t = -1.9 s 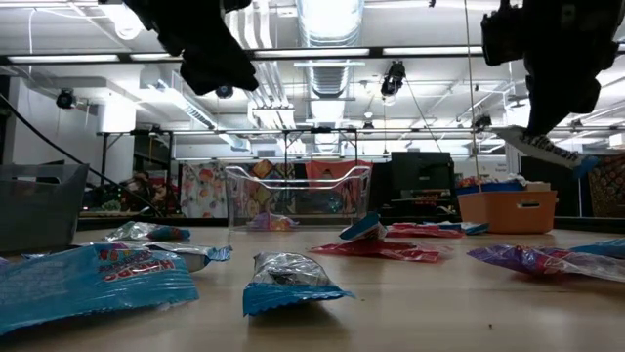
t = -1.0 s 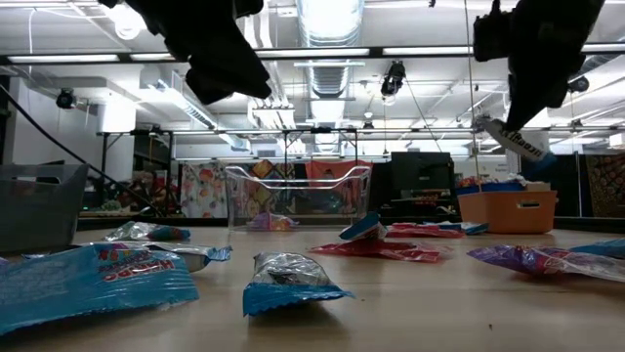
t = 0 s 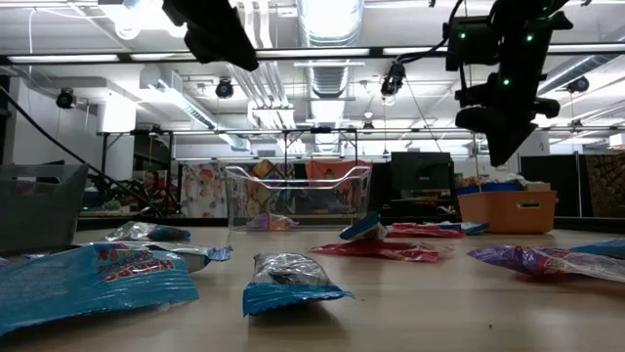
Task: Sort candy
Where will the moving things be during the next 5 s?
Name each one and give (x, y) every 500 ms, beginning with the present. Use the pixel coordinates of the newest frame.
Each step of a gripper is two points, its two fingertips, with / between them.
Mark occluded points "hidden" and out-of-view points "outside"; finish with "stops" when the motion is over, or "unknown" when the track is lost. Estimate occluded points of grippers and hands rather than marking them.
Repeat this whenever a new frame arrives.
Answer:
white and blue candy bar: (161, 256) (161, 256) (161, 256) (161, 256) (161, 256) (167, 255) (176, 251) (203, 186) (281, 102) (296, 81) (309, 85)
blue Haribo bag: (88, 284) (88, 284) (88, 284) (88, 284) (88, 284) (95, 263) (121, 251) (116, 270) (113, 275) stops
robot's left gripper: (253, 67)/(251, 59) (278, 91)/(279, 82) (204, 132)/(194, 94) (160, 186)/(121, 162) (151, 231)/(110, 227) (155, 267)/(116, 277) (158, 260)/(143, 265) (182, 201)/(181, 202) (273, 103)/(274, 103) (291, 91)/(292, 91) (293, 86)/(295, 86)
robot's right gripper: (496, 163)/(501, 161) (477, 116)/(483, 122) (499, 84)/(501, 96) (502, 89)/(503, 100) (503, 110)/(504, 118) (496, 115)/(499, 121) (490, 114)/(493, 120) (464, 108)/(466, 113) (356, 31)/(356, 42) (309, 53)/(315, 61) (306, 58)/(312, 68)

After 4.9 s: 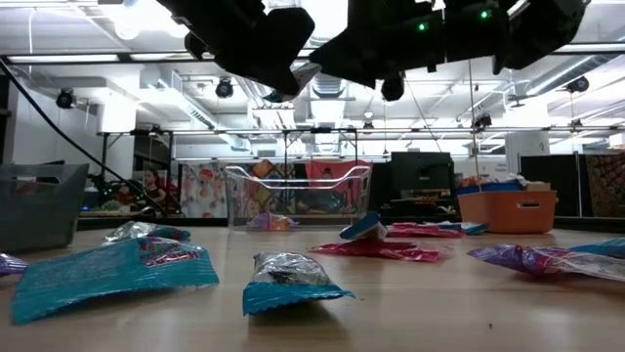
white and blue candy bar: (295, 79) (365, 109) (435, 139) (505, 168) hidden hidden hidden hidden hidden hidden hidden
teal and green candy packet: (146, 234) (146, 234) (146, 234) (146, 234) (146, 234) (146, 234) (146, 234) (145, 230) (144, 226) (183, 233) (183, 233)
robot's left gripper: (292, 87)/(293, 87) (298, 82)/(300, 82) (297, 87)/(311, 87) (275, 98)/(281, 93) (237, 122)/(243, 118) (207, 167)/(213, 171) (178, 206)/(185, 216) (166, 228)/(171, 241) (169, 235)/(170, 235) (231, 180)/(231, 180) (186, 201)/(188, 209)
robot's right gripper: (312, 59)/(318, 68) (303, 64)/(305, 68) (340, 84)/(341, 85) (494, 156)/(498, 155) (486, 158)/(506, 155) (459, 139)/(477, 141) (459, 139)/(477, 141) (458, 139)/(476, 141) (462, 144)/(480, 145) (465, 150)/(483, 150) (466, 147)/(482, 148)

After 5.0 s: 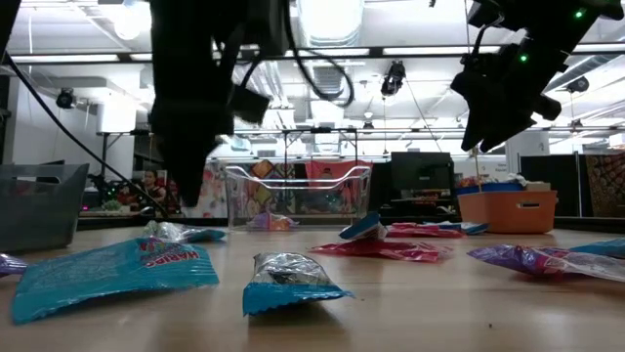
teal and green candy packet: (183, 233) (185, 233) (213, 216) (266, 171) (350, 61) (357, 53) (358, 35) (348, 25) (341, 56) (333, 102) (324, 157)
robot's left gripper: (186, 201)/(188, 209) (169, 234)/(174, 247) (184, 236)/(184, 237) (259, 164)/(259, 164) (334, 53)/(334, 53) (342, 42)/(342, 42) (344, 28)/(344, 28) (311, 31)/(311, 31) (259, 70)/(259, 70) (231, 109)/(231, 109) (228, 115)/(228, 115)
robot's right gripper: (466, 147)/(482, 148) (464, 147)/(481, 148) (462, 145)/(478, 147) (456, 129)/(466, 135) (402, 16)/(393, 40) (366, 22)/(362, 42) outside/(353, 0) outside (340, 24)/(340, 24) (338, 78)/(338, 78) (312, 112)/(312, 112)

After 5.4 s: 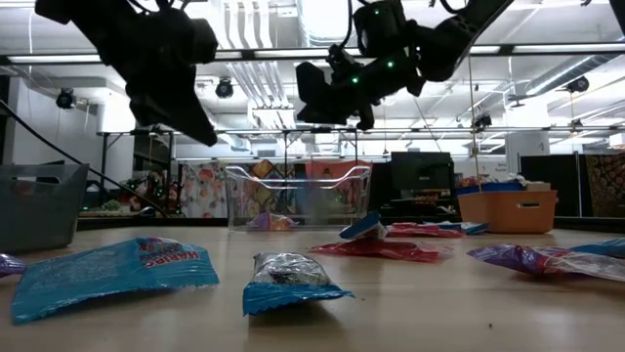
teal and green candy packet: (317, 200) (322, 213) (326, 224) (326, 224) (326, 224) hidden (326, 224) hidden hidden hidden (326, 224)
white and blue candy bar: (364, 230) (364, 230) (364, 230) (364, 230) (364, 230) (365, 230) (367, 231) (372, 233) (388, 235) (389, 236) (383, 235)
robot's left gripper: (212, 143)/(212, 143) (193, 139)/(193, 139) (200, 96)/(200, 96) (295, 133)/(293, 130) (344, 208)/(348, 219) (345, 220)/(352, 229) (345, 218)/(353, 226) (345, 233)/(351, 238) (348, 231)/(348, 231) (350, 221)/(350, 221) (345, 202)/(345, 202)
robot's right gripper: (302, 114)/(307, 116) (312, 94)/(320, 101) (377, 56)/(377, 68) (465, 65)/(451, 88) (494, 67)/(477, 90) (487, 106)/(475, 119) (484, 123)/(472, 135) (456, 146)/(448, 154) (438, 145)/(432, 152) (411, 207)/(401, 203) (391, 258)/(384, 248)

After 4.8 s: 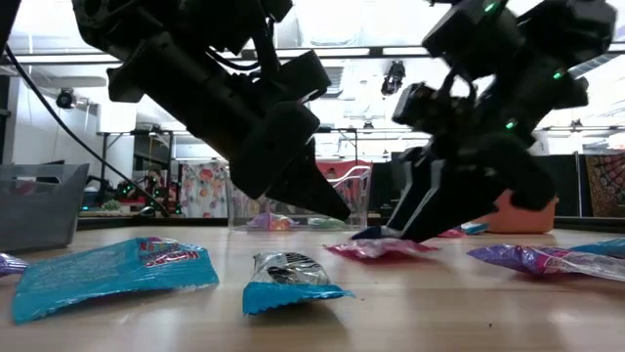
white and blue candy bar: (388, 236) (379, 234) (381, 238) (380, 237) (374, 235) (368, 233) (364, 209) (419, 179) (498, 163) (512, 184) hidden
robot's left gripper: (345, 214)/(346, 214) (333, 162)/(333, 162) (309, 98)/(309, 98) (300, 103)/(300, 103) (298, 101)/(298, 101) (301, 98)/(301, 98) (300, 99)/(301, 99) (270, 86)/(270, 86) (267, 88)/(267, 88) (272, 84)/(272, 84) (288, 71)/(288, 71)
robot's right gripper: (398, 242)/(388, 234) (388, 248)/(386, 245) (382, 184)/(382, 184) (391, 193)/(381, 192) (388, 229)/(370, 223) (383, 277)/(372, 273) (373, 233)/(368, 233) (384, 176)/(383, 178) (503, 158)/(509, 157) (493, 163)/(511, 160) (454, 132)/(467, 137)

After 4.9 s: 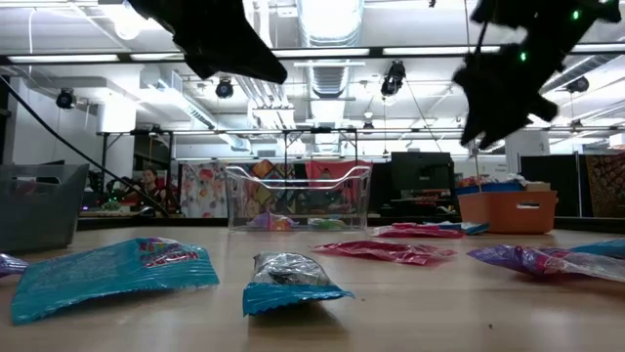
pink candy packet: (384, 251) (384, 251) (384, 251) (386, 249) (395, 237) (393, 197) (254, 93) (91, 75) hidden hidden hidden
robot's left gripper: (283, 76)/(283, 76) (294, 74)/(294, 65) (343, 125)/(346, 120) (376, 215)/(374, 221) (367, 253)/(364, 261) (360, 244)/(359, 245) (245, 86)/(245, 85) outside outside (40, 119)/(22, 113) (216, 42)/(202, 31)
robot's right gripper: (463, 142)/(479, 145) (460, 103)/(465, 116) (465, 93)/(468, 109) (465, 94)/(467, 109) (465, 95)/(467, 111) (465, 96)/(467, 111) (459, 98)/(462, 111) (452, 119)/(457, 128) (450, 116)/(454, 126) (438, 107)/(446, 119) (435, 127)/(448, 136)

